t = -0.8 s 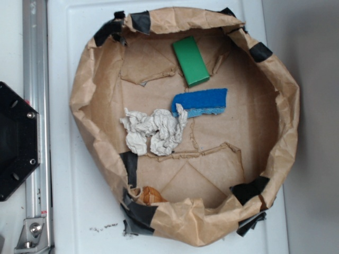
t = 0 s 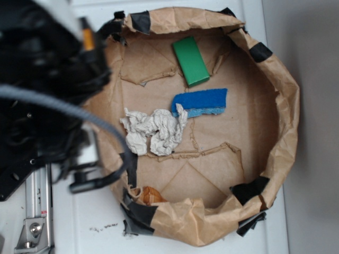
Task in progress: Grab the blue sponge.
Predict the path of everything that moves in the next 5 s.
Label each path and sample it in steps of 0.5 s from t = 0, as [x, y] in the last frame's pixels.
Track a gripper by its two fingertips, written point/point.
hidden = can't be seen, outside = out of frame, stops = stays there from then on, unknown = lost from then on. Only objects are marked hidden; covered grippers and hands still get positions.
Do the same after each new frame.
blue sponge: [199, 103] [199, 104] [200, 111] [196, 112] [175, 121] hidden hidden hidden hidden [165, 107] hidden
green block: [191, 61] [190, 62] [187, 63] [186, 63] [189, 60] [184, 58] [183, 57] [183, 57] hidden hidden hidden
crumpled white paper: [154, 131] [154, 131] [155, 132] [152, 132] [137, 135] [136, 135] hidden hidden [121, 128] stops
orange seashell: [151, 197] [151, 197] [148, 196] [148, 196] [151, 197] [151, 197] hidden hidden [147, 204] stops
black robot gripper: [56, 85]/[90, 90] [154, 76]/[190, 68] [215, 83]/[248, 71] [206, 86]/[240, 76] [168, 106]/[208, 102] [161, 110]/[199, 114] [137, 125]/[174, 132] [128, 131]/[165, 140] [154, 118]/[189, 115] [169, 102]/[203, 93] [142, 96]/[179, 94]

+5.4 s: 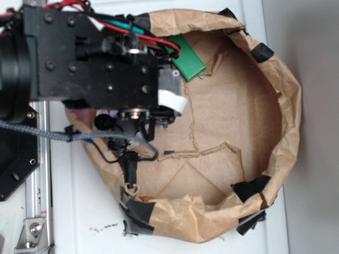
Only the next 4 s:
crumpled white paper: [117, 127] [117, 126] [118, 125] [118, 124] [117, 123] [116, 122] [115, 120] hidden hidden
black robot gripper: [114, 94]/[155, 97] [116, 94]/[157, 100] [128, 92]/[168, 102] [136, 93]/[175, 104] [138, 95]/[174, 105] [140, 96]/[170, 104] [143, 97]/[165, 103] [191, 111]/[211, 116] [238, 124]/[260, 130]

